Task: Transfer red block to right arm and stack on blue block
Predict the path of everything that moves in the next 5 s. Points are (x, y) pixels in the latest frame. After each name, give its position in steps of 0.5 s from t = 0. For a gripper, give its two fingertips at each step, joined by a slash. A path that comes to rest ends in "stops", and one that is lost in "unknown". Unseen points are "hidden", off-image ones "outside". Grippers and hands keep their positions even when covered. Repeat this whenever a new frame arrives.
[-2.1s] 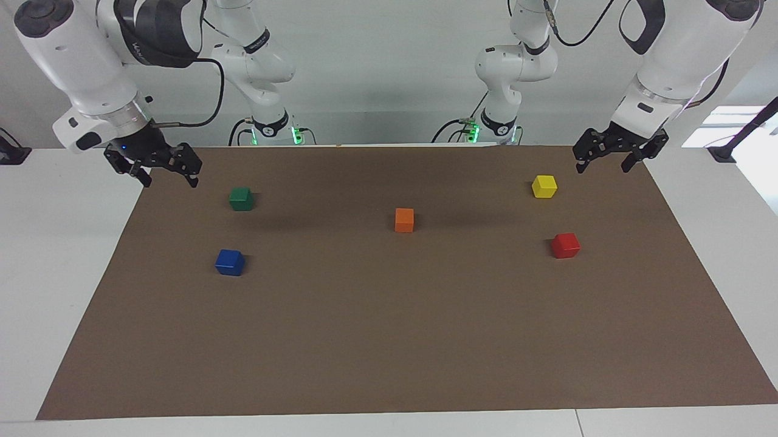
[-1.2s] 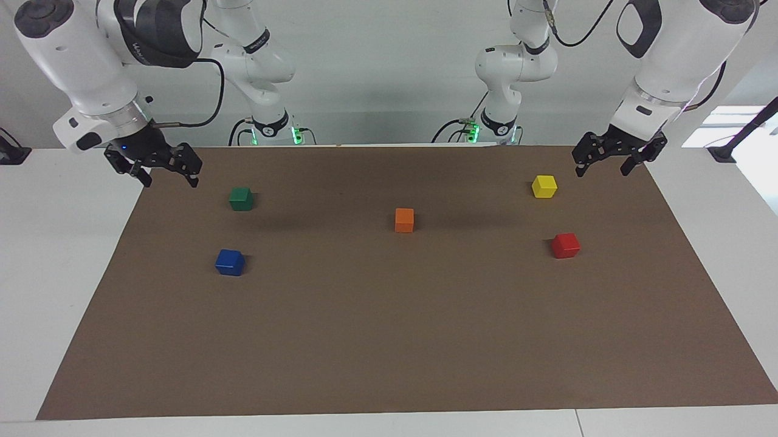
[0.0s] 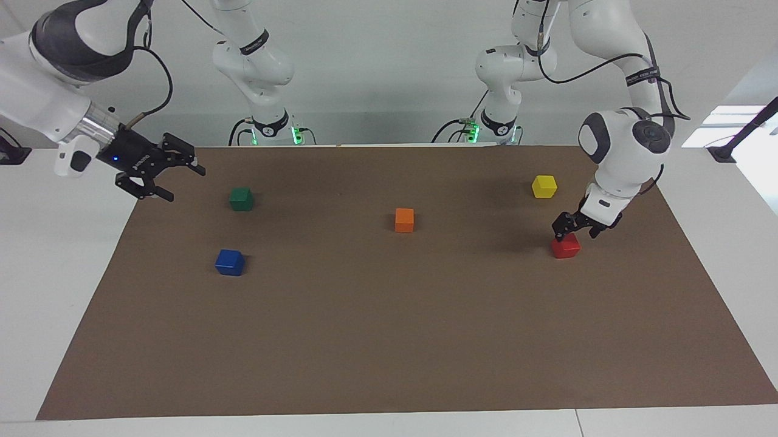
red block: (565, 245) (565, 245) (564, 246) (553, 226) (492, 192) (425, 181) (404, 183) (394, 185) (393, 186) (388, 188) (370, 183)
robot's left gripper: (559, 241)/(590, 237) (551, 245)/(581, 241) (550, 247)/(568, 245) (539, 226)/(551, 220) (487, 195)/(490, 183) (421, 192)/(419, 173) (401, 201)/(394, 181) (391, 197)/(385, 178) (391, 197)/(385, 177) (419, 188)/(407, 156) (504, 191)/(494, 164)
robot's right gripper: (172, 196)/(202, 172) (235, 209)/(245, 183) (285, 218)/(276, 198) (340, 208)/(329, 190) (369, 198)/(352, 183) (413, 186)/(395, 172) (412, 188)/(394, 174) (413, 189)/(403, 181) (414, 190)/(404, 181) (414, 194)/(405, 186) (399, 186)/(395, 180)

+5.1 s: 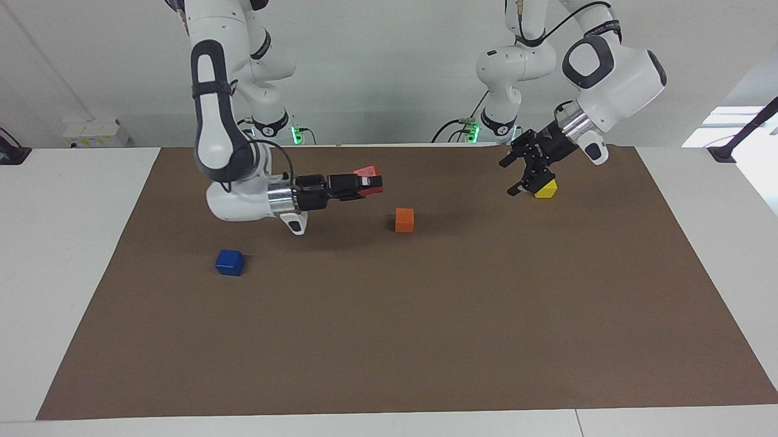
red block: (367, 182) (305, 174) (226, 193) (203, 220) (207, 243) (209, 253) (214, 257) (217, 257) stops
robot's left gripper: (510, 193)/(501, 167) (556, 193)/(563, 171) (576, 182)/(605, 168) (583, 175)/(620, 166) (567, 170)/(606, 164) (573, 177)/(614, 176) (575, 178)/(616, 176) (584, 175)/(626, 173) (583, 166)/(624, 164) stops
robot's right gripper: (386, 186)/(384, 180) (315, 182)/(324, 179) (222, 199)/(243, 200) (195, 229)/(219, 231) (195, 251)/(217, 253) (200, 263)/(221, 264) (205, 267)/(226, 269) (208, 266)/(228, 268) stops

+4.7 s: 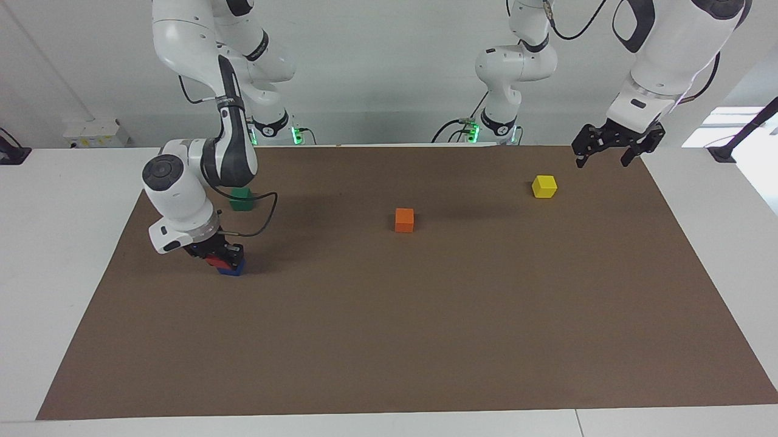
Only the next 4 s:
robot's right gripper: (211, 264)/(231, 267) (211, 263)/(231, 267) (205, 260)/(235, 266) (199, 260)/(232, 267) (175, 239)/(214, 246) (158, 184)/(202, 185) (156, 172)/(201, 173) stops

